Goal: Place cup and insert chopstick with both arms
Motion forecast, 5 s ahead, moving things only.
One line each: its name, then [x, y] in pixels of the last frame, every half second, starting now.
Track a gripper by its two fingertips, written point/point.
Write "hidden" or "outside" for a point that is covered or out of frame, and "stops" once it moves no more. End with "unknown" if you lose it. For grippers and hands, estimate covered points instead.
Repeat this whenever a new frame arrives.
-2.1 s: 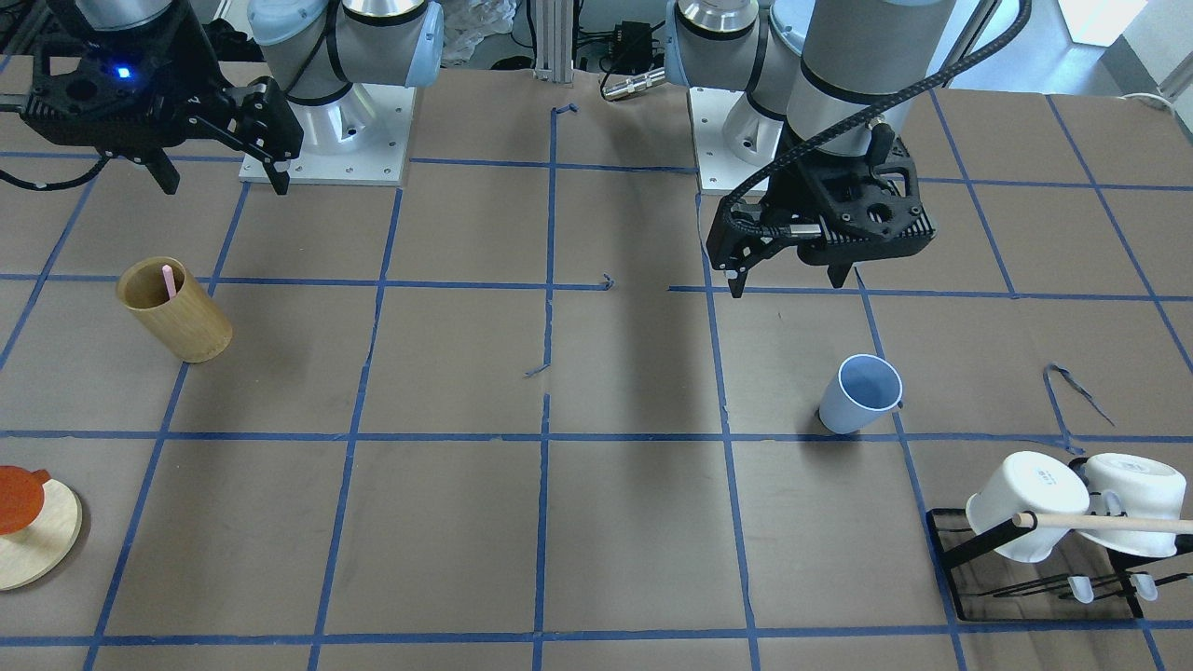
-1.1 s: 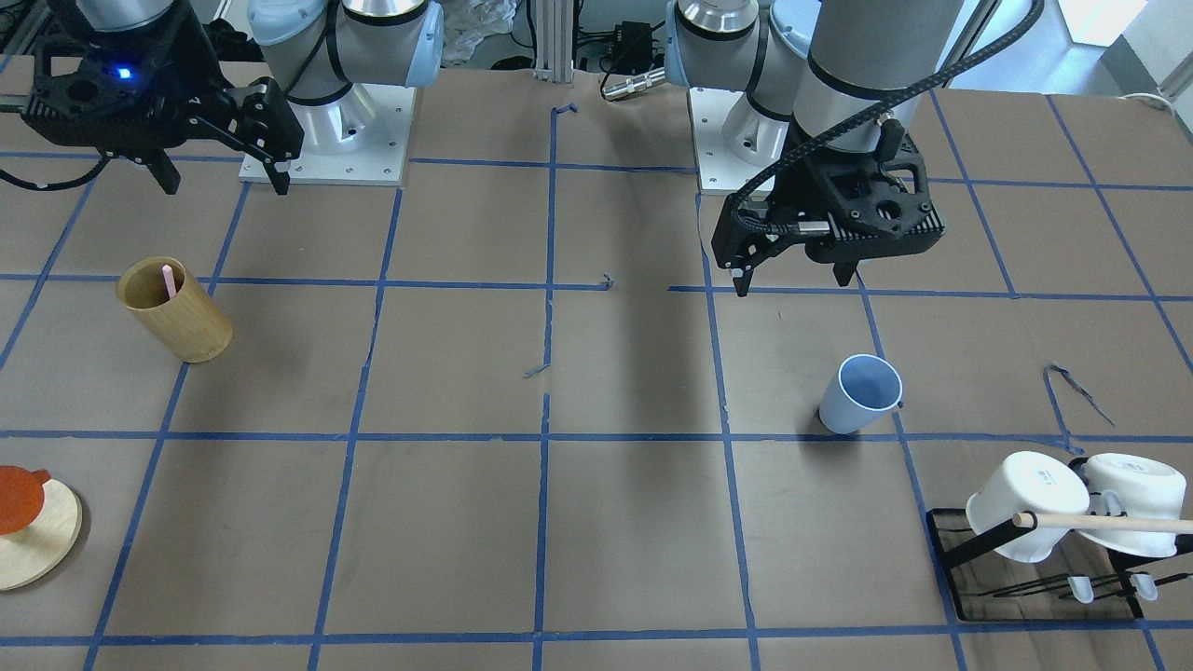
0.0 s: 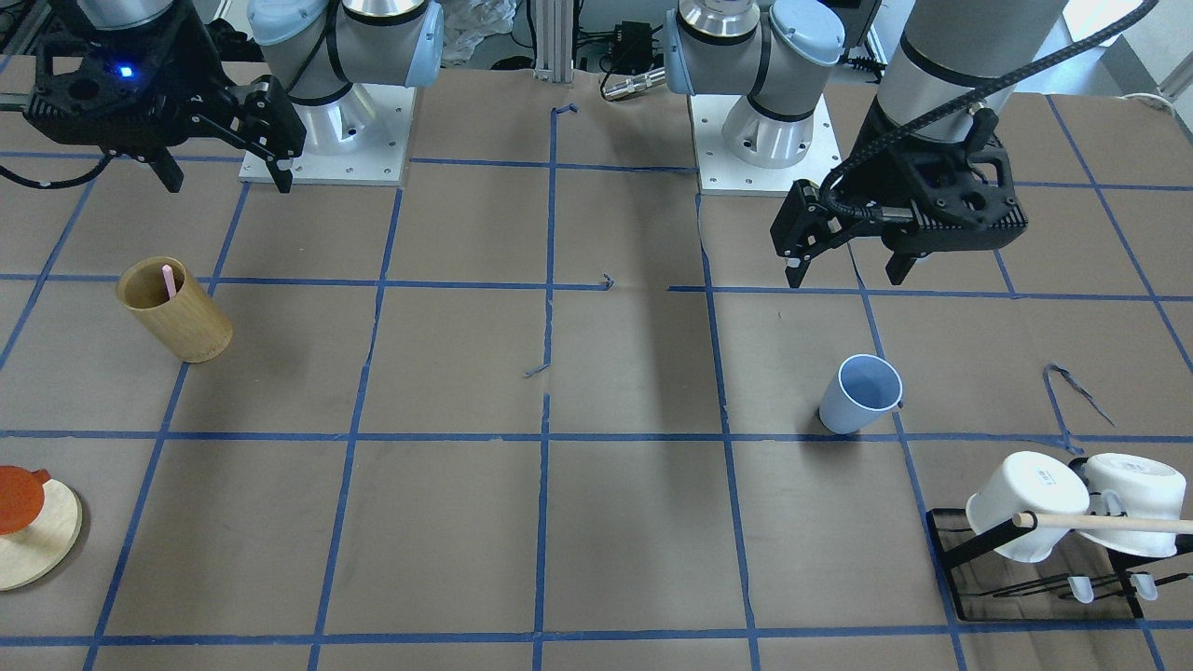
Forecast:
light blue cup: [859, 393] [859, 393] [859, 393] [859, 393] [858, 393] [854, 390] [763, 392] [657, 394] [552, 397] [550, 405] [547, 413]
pink chopstick: [181, 308] [181, 308] [181, 308] [181, 308] [181, 308] [181, 308] [181, 308] [181, 308] [181, 308] [138, 289] [95, 270]
robot's left gripper: [887, 278]/[795, 282] [946, 286]/[861, 285] [1006, 350]/[931, 348] [965, 376]/[899, 374] [925, 384]/[886, 383] [891, 382]/[882, 382] [806, 372]/[803, 373] [649, 356]/[645, 357] [584, 375]/[581, 376] [571, 379]/[558, 383] [598, 368]/[542, 385]
robot's right gripper: [285, 187]/[184, 187] [272, 197]/[170, 194] [193, 242]/[92, 237] [193, 283]/[96, 289] [211, 290]/[119, 302] [204, 294]/[112, 305] [211, 274]/[138, 285] [190, 278]/[160, 283] [178, 282]/[162, 284] [152, 279]/[142, 280] [112, 259]/[101, 261]

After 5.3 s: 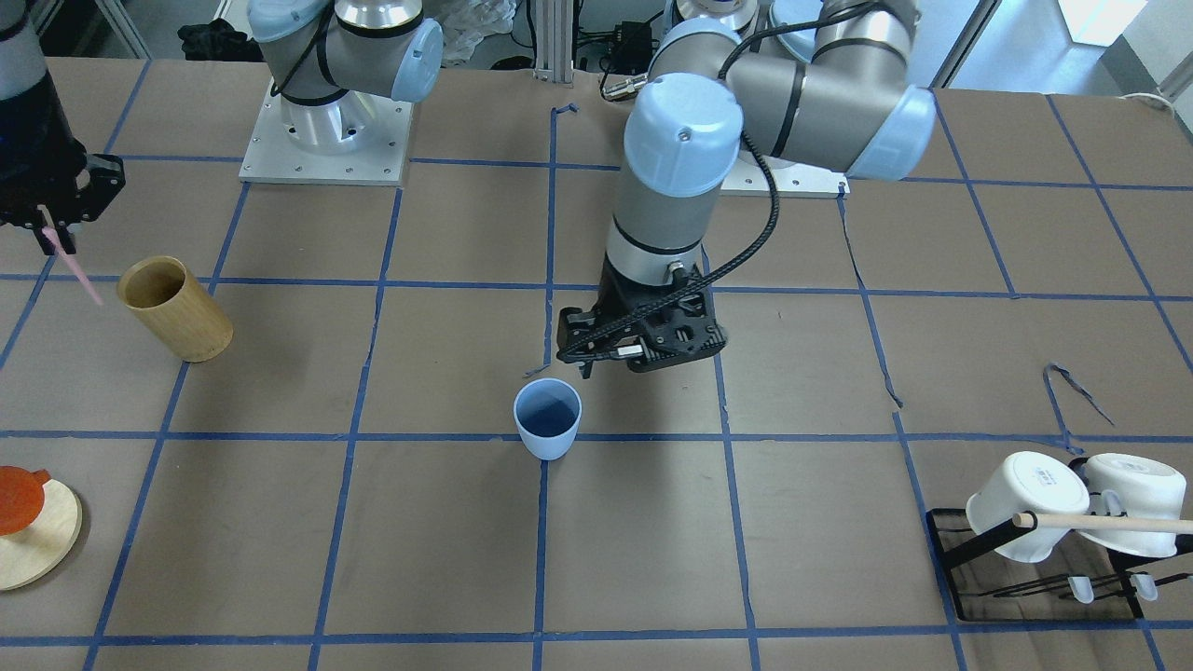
pink chopstick: [71, 259] [202, 294] [333, 328] [449, 358] [475, 362] [501, 365] [520, 369] [521, 377] stops
robot's left gripper: [653, 357]/[588, 372] [819, 315]/[741, 317] [859, 279]/[777, 277] stops
robot's right gripper: [70, 251]/[58, 252] [103, 286]/[90, 288] [261, 328]/[249, 332] [452, 321]/[442, 324] [515, 320]/[505, 323] [529, 321]/[519, 324] [552, 311]/[491, 329] [496, 303]/[397, 319] [354, 270]/[256, 269] [320, 229]/[225, 226] [325, 213]/[233, 211]

